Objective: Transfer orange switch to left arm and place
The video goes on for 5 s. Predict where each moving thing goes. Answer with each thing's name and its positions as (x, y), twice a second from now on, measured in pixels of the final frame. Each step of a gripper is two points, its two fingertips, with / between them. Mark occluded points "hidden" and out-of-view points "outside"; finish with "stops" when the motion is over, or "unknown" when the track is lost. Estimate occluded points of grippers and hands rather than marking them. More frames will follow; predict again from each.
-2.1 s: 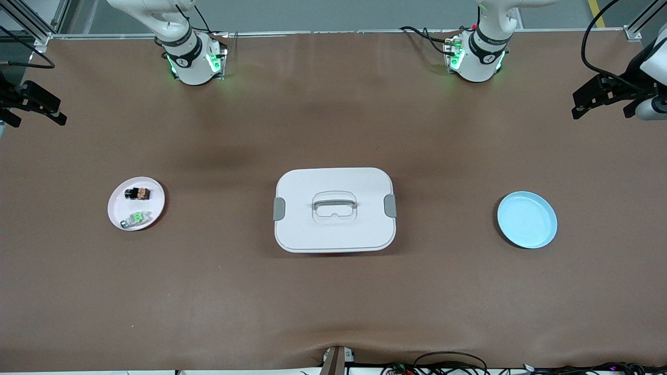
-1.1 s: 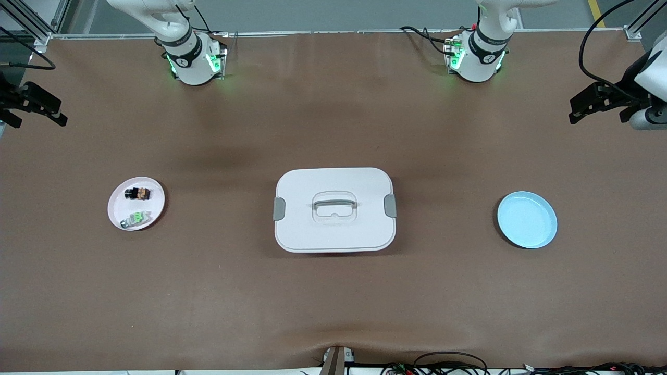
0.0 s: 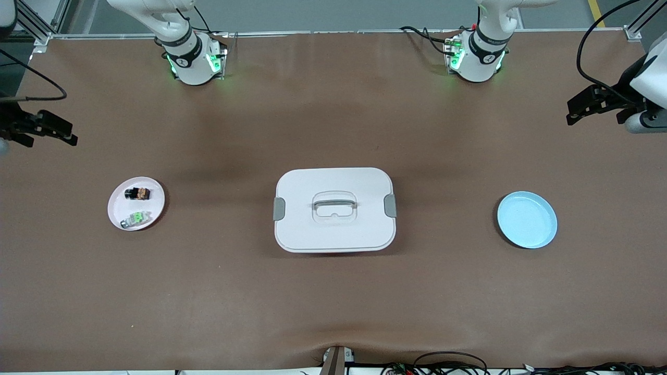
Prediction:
robot's left gripper: (570, 121)/(616, 120) (572, 121)/(617, 120) (572, 121)/(618, 120) (572, 120)/(618, 120) (569, 120)/(615, 119) (561, 120)/(607, 120) (557, 121)/(602, 122) stops
robot's right gripper: (34, 143)/(74, 141) (53, 160)/(89, 160) (85, 171)/(117, 171) (101, 177)/(130, 176) (116, 189)/(143, 186) (119, 191)/(145, 187) (120, 195)/(146, 191) (122, 194)/(148, 191) (126, 195)/(147, 192) (126, 196)/(145, 193) (121, 188)/(141, 185)

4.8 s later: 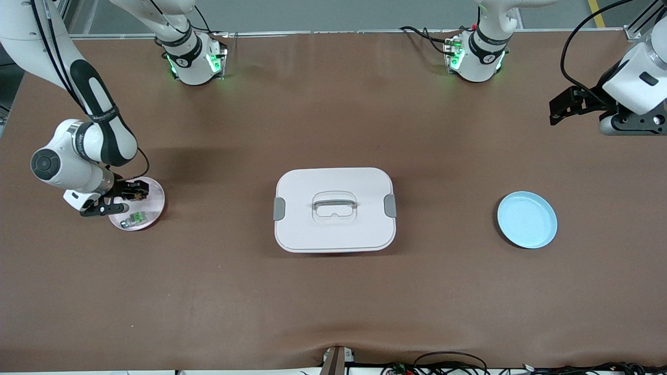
orange and black switch: (137, 192) (133, 171) (153, 139) (211, 117) (297, 106) (343, 116) (382, 125) (400, 128) (403, 128) stops
robot's left gripper: (553, 121)/(598, 122) (554, 121)/(599, 122) (555, 122)/(600, 123) (555, 122)/(601, 122) (553, 121)/(598, 122) (531, 119)/(573, 118) (488, 114)/(525, 114) (430, 127)/(464, 126) (410, 124)/(440, 123) (398, 120)/(427, 120) (392, 125)/(416, 126)
robot's right gripper: (125, 194)/(144, 192) (121, 173)/(141, 171) (134, 138)/(157, 139) (195, 110)/(219, 115) (286, 97)/(308, 108) (345, 107)/(362, 123) (381, 113)/(390, 135) (405, 117)/(412, 140) stops

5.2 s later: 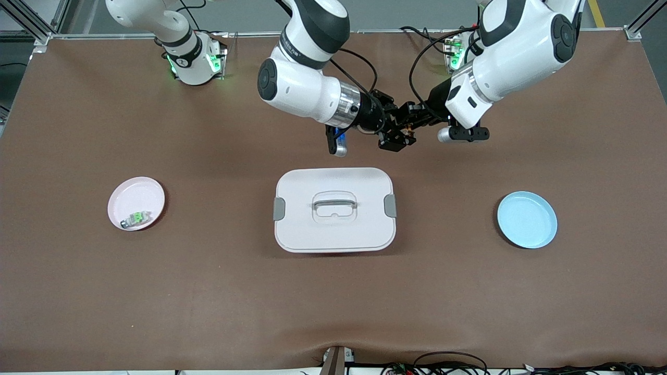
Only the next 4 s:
orange and black switch: (406, 128) (406, 128) (415, 139) (459, 165) (499, 187) (522, 196) (534, 205) (537, 213) (535, 216)
robot's left gripper: (392, 126)/(408, 126) (393, 126)/(404, 126) (405, 133)/(415, 133) (442, 157)/(454, 157) (490, 180)/(501, 180) (514, 189)/(526, 191) (531, 196)/(542, 201) (535, 208)/(544, 216) (536, 210)/(541, 221)
robot's right gripper: (407, 118)/(414, 141) (407, 118)/(414, 141) (405, 115)/(413, 145) (401, 114)/(410, 145) (352, 90)/(371, 117) (312, 80)/(337, 99) (267, 79)/(297, 90) (202, 91)/(236, 96) (141, 106)/(177, 106)

